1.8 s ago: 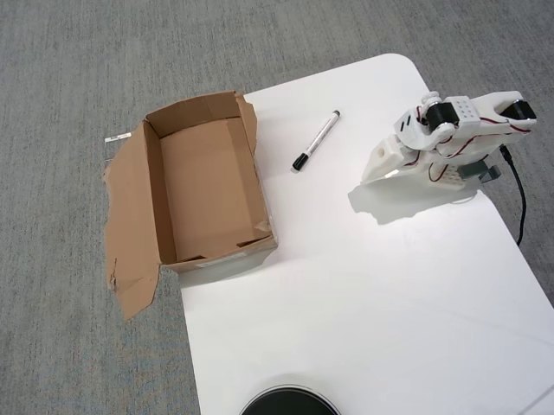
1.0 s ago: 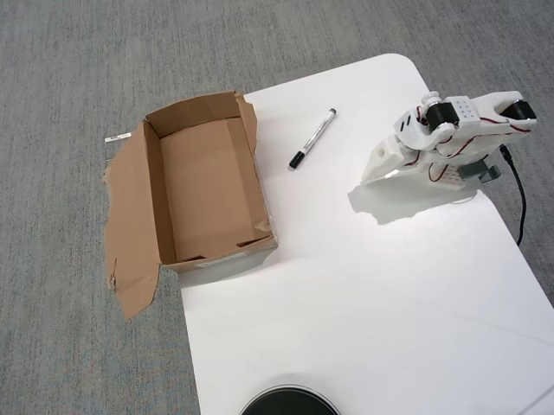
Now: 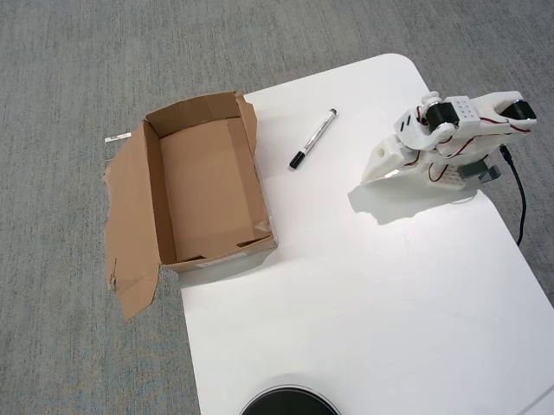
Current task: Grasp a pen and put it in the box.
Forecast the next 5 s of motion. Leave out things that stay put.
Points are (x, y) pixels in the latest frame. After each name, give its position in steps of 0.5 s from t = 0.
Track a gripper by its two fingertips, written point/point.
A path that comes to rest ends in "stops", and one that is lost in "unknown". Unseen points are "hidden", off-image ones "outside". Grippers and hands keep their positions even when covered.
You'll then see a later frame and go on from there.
gripper: (366, 179)/(368, 179) (366, 179)/(368, 179) (366, 179)/(368, 179) (366, 179)/(368, 179) (359, 165)/(360, 165) (357, 148)/(358, 148) (324, 113)/(325, 113) (310, 98)/(312, 98) (314, 97)/(316, 97) (318, 106)/(319, 106) (319, 114)/(320, 114)

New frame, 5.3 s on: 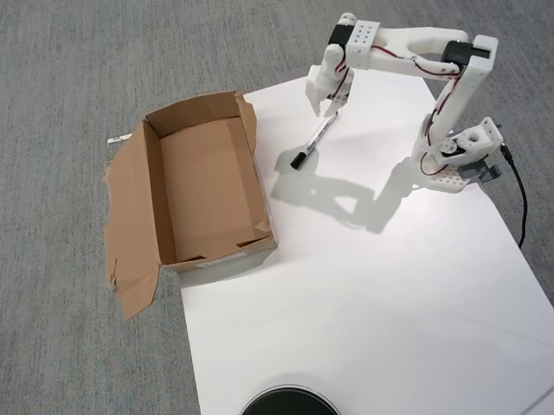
white marker with black cap: (314, 139) (314, 139) (314, 139) (314, 139) (314, 139) (319, 141) (325, 145) (320, 143) (319, 142) (319, 141) (314, 128)
gripper: (318, 116)/(320, 117) (318, 117)/(319, 117) (318, 116)/(320, 116) (311, 122)/(313, 122) (311, 123)/(316, 124) (316, 129)/(348, 134) (311, 133)/(343, 139) (311, 135)/(343, 140) (315, 136)/(347, 141) (318, 139)/(327, 140) (319, 138)/(323, 138)

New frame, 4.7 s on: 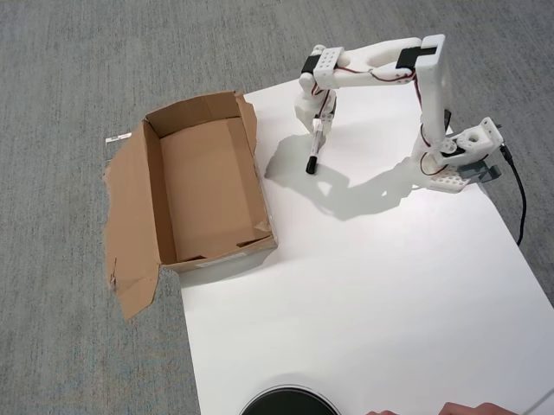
white marker with black cap: (318, 140) (312, 121) (305, 101) (298, 96) (279, 100) (248, 113) (218, 142) (213, 160) (213, 171) (216, 177) (204, 173)
gripper: (319, 139)/(322, 139) (318, 136)/(322, 136) (300, 101)/(304, 101) (291, 92)/(295, 93) (276, 93)/(280, 94) (229, 102)/(232, 104) (207, 134)/(211, 134) (195, 155)/(198, 155) (203, 166)/(206, 166) (206, 170)/(209, 170) (193, 165)/(196, 165)

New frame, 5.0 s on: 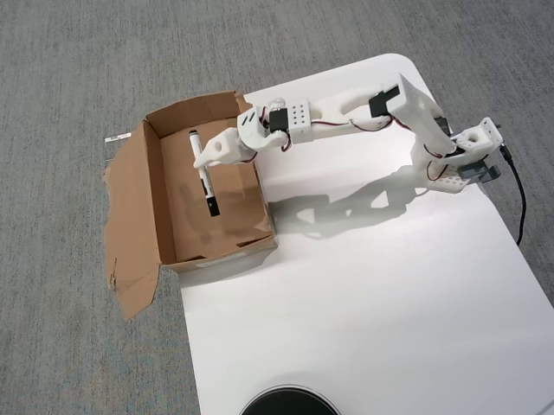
white marker with black cap: (204, 173) (197, 195) (171, 201) stops
gripper: (193, 165)/(196, 165) (190, 160)/(210, 162) (189, 160)/(211, 162) (181, 124)/(206, 140) (211, 102)/(236, 126) (299, 68)/(304, 78) (359, 52)/(361, 61) (411, 36)/(410, 47) (417, 86)/(417, 93) (386, 129)/(388, 133) (360, 166)/(364, 167)

